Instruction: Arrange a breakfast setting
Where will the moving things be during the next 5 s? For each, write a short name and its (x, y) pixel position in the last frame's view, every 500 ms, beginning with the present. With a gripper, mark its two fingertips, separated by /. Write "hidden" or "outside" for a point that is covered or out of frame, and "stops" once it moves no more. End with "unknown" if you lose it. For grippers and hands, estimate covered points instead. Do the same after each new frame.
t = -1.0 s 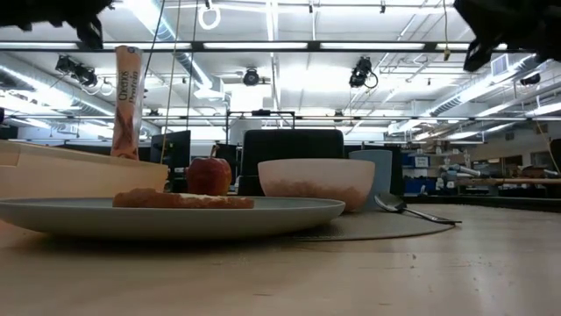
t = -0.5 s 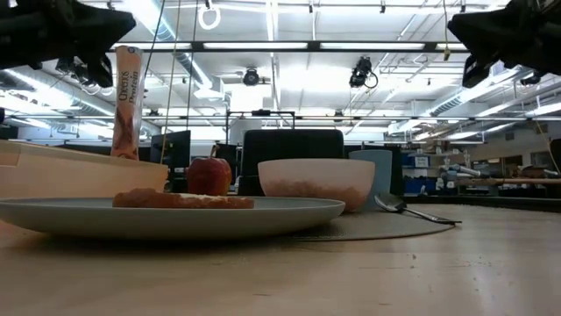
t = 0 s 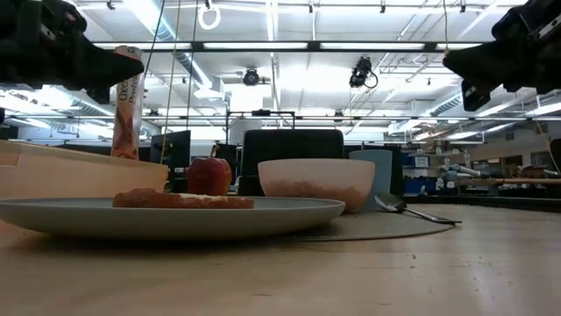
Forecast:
robot's left gripper: (145, 70)/(143, 67) (145, 70)/(144, 68) (145, 65)/(144, 63) (145, 65)/(144, 62) (119, 59)/(114, 56) (109, 50)/(103, 50) (108, 35)/(102, 35) (109, 41)/(103, 41) (137, 71)/(133, 68) (140, 62)/(137, 59) (140, 61)/(137, 57)
robot's right gripper: (446, 59)/(442, 63) (443, 80)/(440, 83) stops

